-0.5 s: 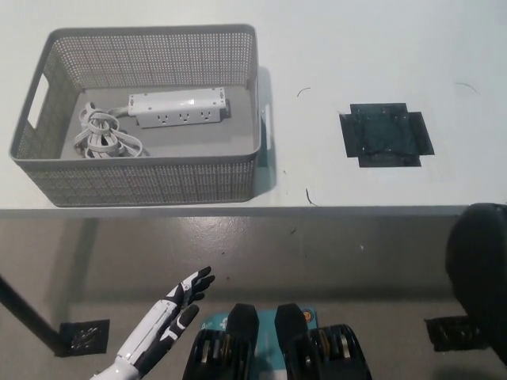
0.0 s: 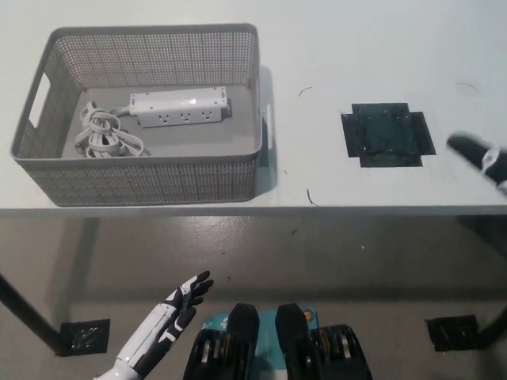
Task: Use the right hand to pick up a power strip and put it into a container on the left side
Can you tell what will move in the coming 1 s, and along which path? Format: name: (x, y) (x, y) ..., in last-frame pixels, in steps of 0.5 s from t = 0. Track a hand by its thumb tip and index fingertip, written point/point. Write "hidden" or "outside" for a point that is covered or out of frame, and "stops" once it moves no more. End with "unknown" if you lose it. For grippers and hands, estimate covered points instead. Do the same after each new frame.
left robot hand: (194, 310)/(208, 272) (194, 310)/(208, 272) (186, 300)/(203, 261)
right robot hand: (449, 141)/(505, 63) (408, 235)/(477, 127) (343, 305)/(374, 218)

